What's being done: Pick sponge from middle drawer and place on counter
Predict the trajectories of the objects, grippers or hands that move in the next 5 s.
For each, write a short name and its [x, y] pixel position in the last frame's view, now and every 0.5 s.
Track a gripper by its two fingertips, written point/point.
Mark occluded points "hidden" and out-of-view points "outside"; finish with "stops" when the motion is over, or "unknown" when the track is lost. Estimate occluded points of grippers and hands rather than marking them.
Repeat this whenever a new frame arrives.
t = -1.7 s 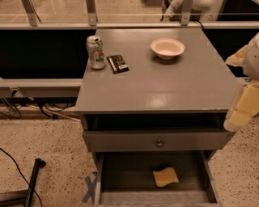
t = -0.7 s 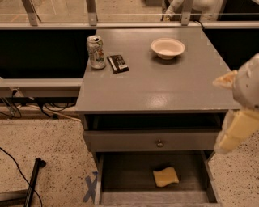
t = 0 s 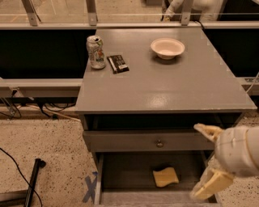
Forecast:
white gripper with yellow fingers: [195, 127]/[192, 196] [196, 136]/[193, 200] [198, 146]/[193, 204] [199, 153]/[193, 205] [199, 152]/[193, 205] [189, 157]/[184, 205] [180, 163]/[174, 203] [174, 167]/[167, 198] [175, 168]/[168, 189] [175, 167]/[167, 189] [174, 168]/[165, 188]

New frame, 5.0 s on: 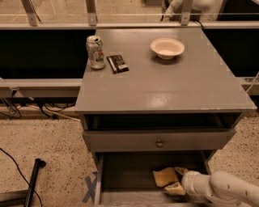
yellow sponge: [166, 177] [165, 177] [161, 177] [156, 174] [160, 170] [166, 169] [166, 172] [167, 173] [175, 168] [183, 152] [189, 125]
white gripper with yellow fingers: [174, 168]/[165, 188] [173, 169]/[167, 186] [170, 171]/[164, 183] [162, 172]/[160, 180] [165, 170]/[164, 176] [173, 172]/[172, 176] [175, 175]/[174, 179] [176, 176]/[175, 180] [185, 171]/[183, 176] [195, 154]/[192, 161] [201, 127]/[198, 133]

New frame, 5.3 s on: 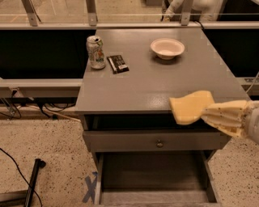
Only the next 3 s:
yellow sponge: [192, 108] [193, 84] [193, 68] [195, 69] [195, 71] [194, 76] [193, 81]
white gripper with yellow fingers: [204, 110]/[201, 116] [202, 88]/[200, 92] [200, 71]/[198, 75] [201, 70]/[199, 74] [201, 72]/[199, 76] [206, 60]/[199, 87] [212, 48]/[200, 99]

